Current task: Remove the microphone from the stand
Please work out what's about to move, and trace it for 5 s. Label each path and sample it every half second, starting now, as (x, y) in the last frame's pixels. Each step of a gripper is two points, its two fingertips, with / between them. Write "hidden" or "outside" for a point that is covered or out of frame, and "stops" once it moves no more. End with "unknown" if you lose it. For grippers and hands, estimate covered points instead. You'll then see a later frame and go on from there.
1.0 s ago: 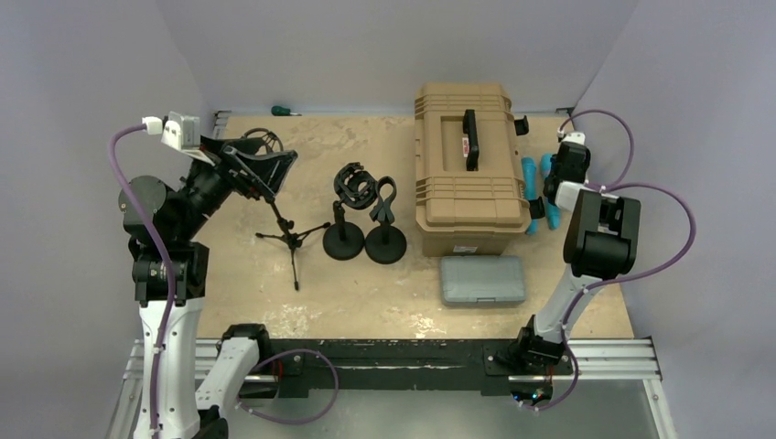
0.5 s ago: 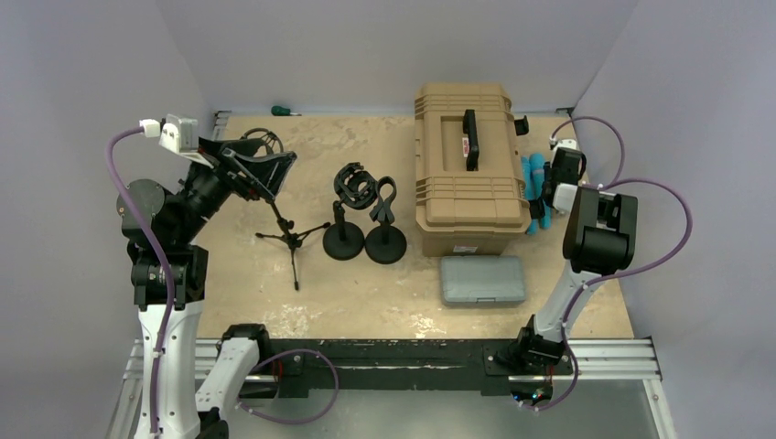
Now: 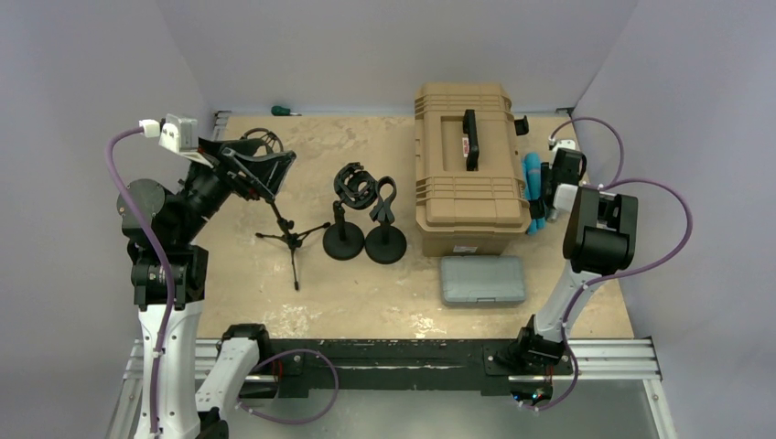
robot's left gripper: (261, 140)/(292, 151) (260, 140)/(291, 150) (259, 140)/(290, 151) (250, 140)/(286, 152) (247, 142)/(285, 146) (229, 160)/(270, 160) (214, 164)/(254, 159) stops
robot's right gripper: (552, 191)/(567, 191) (555, 185)/(573, 186) (570, 156)/(590, 162) (496, 108)/(531, 108) (386, 176)/(415, 149) (304, 258)/(332, 221) (276, 232)/(296, 202) (285, 229)/(299, 207) (287, 227)/(298, 210) (291, 227)/(294, 222) (305, 221)/(308, 216)

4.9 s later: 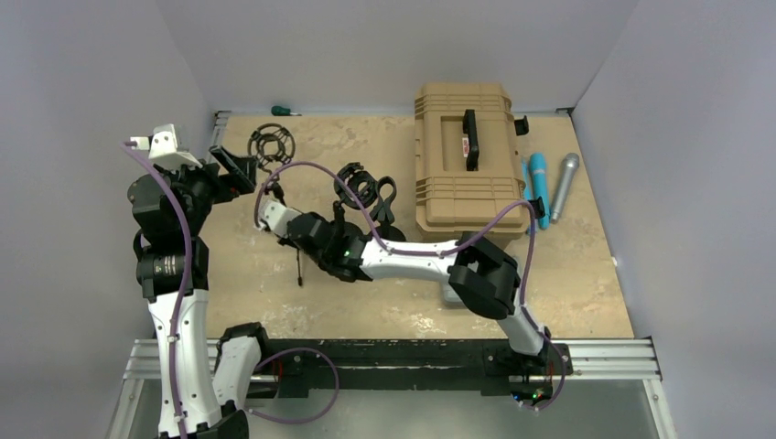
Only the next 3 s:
robot's left gripper: (219, 164)/(254, 157) (217, 164)/(253, 157) (215, 165)/(251, 157) (216, 165)/(252, 157) (233, 160)/(267, 157) (279, 167)/(310, 185) (264, 171)/(299, 198)
robot's right gripper: (299, 222)/(302, 217) (308, 218)/(311, 214) (295, 232)/(307, 211) (297, 211)/(313, 190) (314, 205)/(334, 181) (461, 162)/(499, 150) (564, 161)/(602, 164)

